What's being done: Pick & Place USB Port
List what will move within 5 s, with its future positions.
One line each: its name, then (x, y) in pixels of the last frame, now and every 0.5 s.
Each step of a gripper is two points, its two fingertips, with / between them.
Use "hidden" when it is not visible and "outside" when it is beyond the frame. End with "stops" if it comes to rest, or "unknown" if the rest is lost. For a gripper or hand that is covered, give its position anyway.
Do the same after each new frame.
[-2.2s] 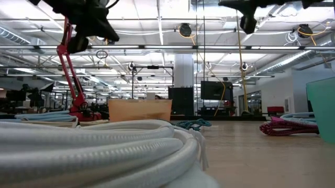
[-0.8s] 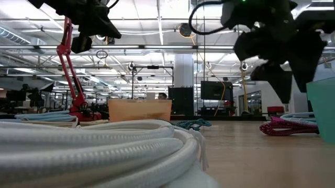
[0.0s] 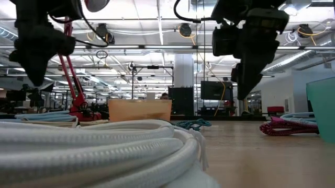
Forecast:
light blue coiled cable: (45, 116) (45, 116) (45, 116) (45, 116) (44, 114) (51, 116) (53, 116) (54, 116) (66, 103) (116, 51) (148, 18)
robot's left gripper: (41, 86)/(42, 85) (35, 88)/(43, 89) (34, 106)/(45, 107) (31, 110)/(41, 112) (31, 121)/(40, 125) (37, 110)/(46, 113) (33, 121)/(43, 123) (35, 124)/(38, 124) (41, 115)/(46, 114) (102, 71)/(105, 69) (149, 27)/(150, 24)
robot's right gripper: (240, 94)/(237, 106) (208, 78)/(209, 92) (203, 75)/(205, 90) (203, 73)/(204, 88) (200, 68)/(202, 85) (199, 68)/(200, 85) (199, 68)/(201, 85) (198, 68)/(201, 85) (203, 62)/(204, 80) (191, 40)/(197, 56) outside/(186, 0)

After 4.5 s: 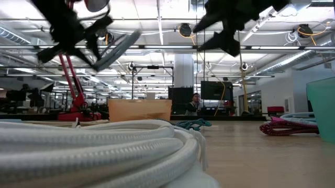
light blue coiled cable: (116, 51) (148, 18) (164, 1) (165, 1) (171, 1) (176, 2) (178, 4) (176, 7) (176, 10) (176, 11) (171, 21)
robot's left gripper: (102, 71)/(105, 69) (149, 27)/(150, 24) (166, 6)/(167, 3) (169, 4)/(170, 0) (176, 2)/outside (155, 15)/(160, 8) outside (166, 4)/outside (167, 17)/(171, 19) (169, 19)/(174, 21) (176, 27)/(178, 27)
robot's right gripper: (191, 40)/(197, 56) outside/(186, 0) outside outside outside outside outside outside outside stops

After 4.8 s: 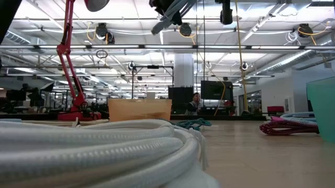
light blue coiled cable: (176, 11) (163, 36) (150, 60) (151, 76) (150, 92) (145, 102) (140, 108) (139, 108) (138, 108) stops
orange plastic bin: (140, 112) (140, 112) (140, 112) (140, 112) (140, 112) (137, 112) (135, 112) (133, 112) (132, 112) (132, 112) (129, 112)
robot's left gripper: (175, 24)/(179, 25) (157, 38)/(157, 38) (149, 69)/(149, 69) (150, 84)/(150, 84) (151, 101)/(151, 101) (148, 101)/(148, 102) (139, 113)/(139, 113) (138, 115)/(138, 115) (138, 116)/(138, 117) (136, 115)/(135, 118) (133, 112)/(132, 115)

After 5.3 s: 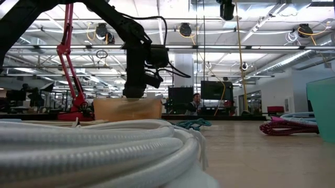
robot's left gripper: (135, 109)/(134, 111) (138, 99)/(138, 101) (140, 96)/(141, 97) (131, 109)/(131, 109) (135, 115)/(135, 115) (132, 117)/(132, 117) (135, 113)/(135, 113) (129, 112)/(129, 112) (147, 80)/(147, 79) (135, 47)/(134, 43) outside

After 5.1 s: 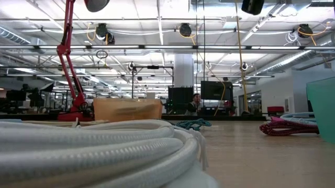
light blue coiled cable: (4, 124) (4, 124) (4, 124) (4, 124) (6, 123) (13, 100) (64, 65) (123, 70) (136, 81) (138, 91) (138, 100)
robot's left gripper: outside outside outside outside outside outside (47, 64)/(48, 64) (115, 73)/(115, 73) (131, 88)/(132, 88) (130, 90)/(130, 90) (133, 102)/(133, 102)
robot's right gripper: outside outside outside outside outside outside outside outside outside outside/(218, 1) outside/(216, 5)

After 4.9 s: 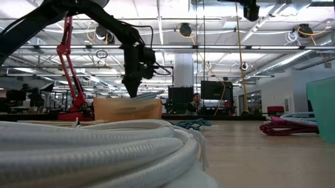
light blue coiled cable: (133, 111) (130, 112) (128, 113) stops
light blue coiled cable: (139, 100) (134, 103) (133, 104) (132, 104) (131, 105) stops
robot's left gripper: (133, 99)/(133, 99) (129, 102)/(129, 102) (128, 102)/(129, 102) (128, 97)/(130, 96) (139, 87)/(139, 86) (126, 98)/(126, 98) (129, 99)/(130, 99) (129, 99)/(130, 99) (126, 103)/(126, 103) stops

